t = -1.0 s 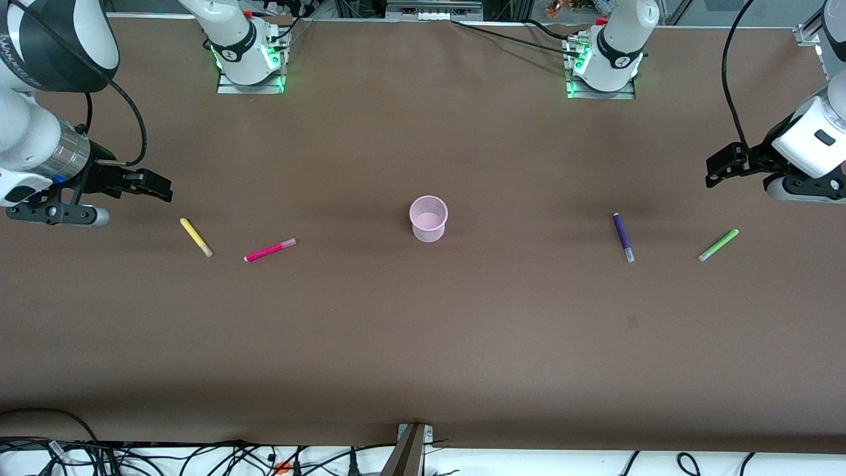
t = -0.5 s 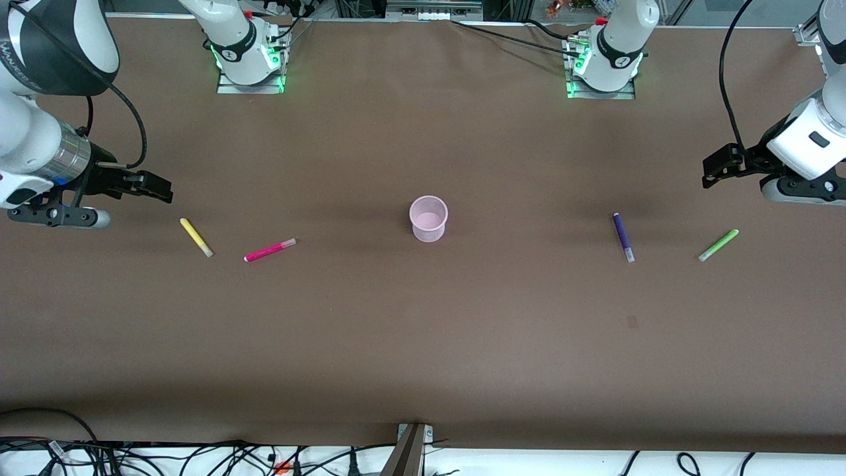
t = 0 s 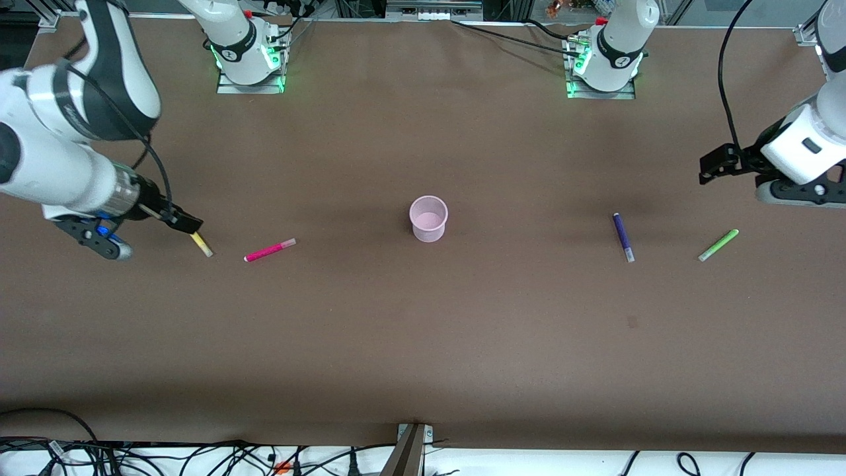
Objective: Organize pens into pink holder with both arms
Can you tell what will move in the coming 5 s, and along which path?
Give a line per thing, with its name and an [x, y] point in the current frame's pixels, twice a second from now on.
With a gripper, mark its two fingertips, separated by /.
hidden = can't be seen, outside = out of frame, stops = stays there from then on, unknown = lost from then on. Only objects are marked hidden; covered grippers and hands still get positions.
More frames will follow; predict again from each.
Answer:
pink pen: [270, 250] [270, 250] [270, 250] [270, 250] [272, 249] [281, 242] [304, 231] [320, 232] [335, 234] [364, 231] [371, 234]
purple pen: [623, 237] [623, 237] [623, 237] [623, 237] [619, 235] [601, 229] [570, 216] [541, 204] [504, 205] [448, 194] [437, 195]
robot's left gripper: [703, 179]/[754, 183] [665, 181]/[707, 184] [627, 211]/[663, 213] [603, 223]/[635, 224] [613, 224]/[624, 224] [601, 216]/[607, 216] [557, 201]/[563, 199] [541, 189]/[544, 185] [506, 196]/[507, 190] [449, 183]/[451, 177] [440, 183]/[442, 176]
robot's right gripper: [162, 202]/[197, 224] [211, 227]/[234, 254] [236, 230]/[255, 257] [252, 236]/[267, 262] [255, 244]/[262, 255] [255, 253]/[258, 258] [287, 235]/[290, 242] [300, 238]/[303, 244] [324, 235]/[327, 242] [354, 235]/[357, 241] [356, 238]/[360, 244]

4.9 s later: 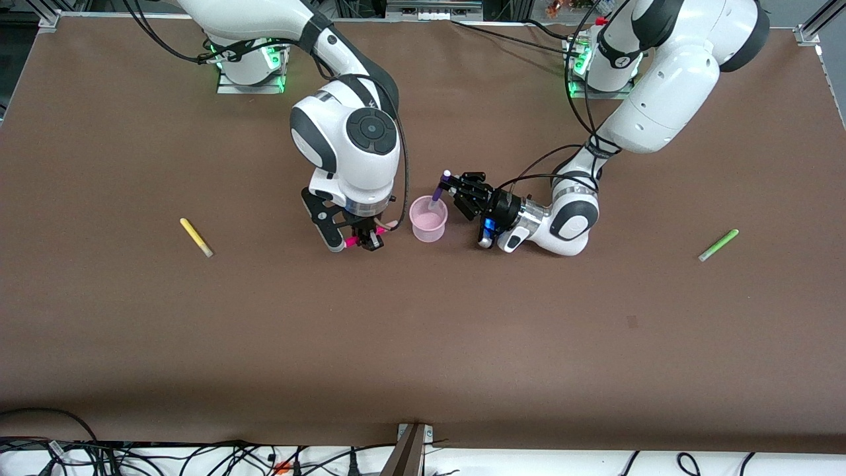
pink pen: [370, 234] [374, 234] [393, 228] [412, 221] [414, 217] [416, 217] [419, 216] [424, 218] stops
purple pen: [438, 190] [432, 216] stops
robot's left gripper: [440, 182]/[442, 176] [457, 206]/[463, 180] [511, 213]/[527, 182] [577, 230]/[603, 206] [629, 239]/[665, 231] [687, 253]/[734, 253] [738, 233]/[796, 234] [728, 185]/[783, 185] [720, 174]/[773, 175] [717, 168]/[770, 168] [718, 168]/[771, 168]
robot's right gripper: [357, 237]/[360, 244] [360, 238]/[363, 244] [382, 229]/[386, 235] [396, 226]/[400, 232] [396, 217]/[401, 223] [398, 218]/[402, 223] [402, 215]/[407, 220] [390, 210]/[410, 234] [290, 208]/[324, 240] [150, 216]/[198, 231] [117, 216]/[163, 222]

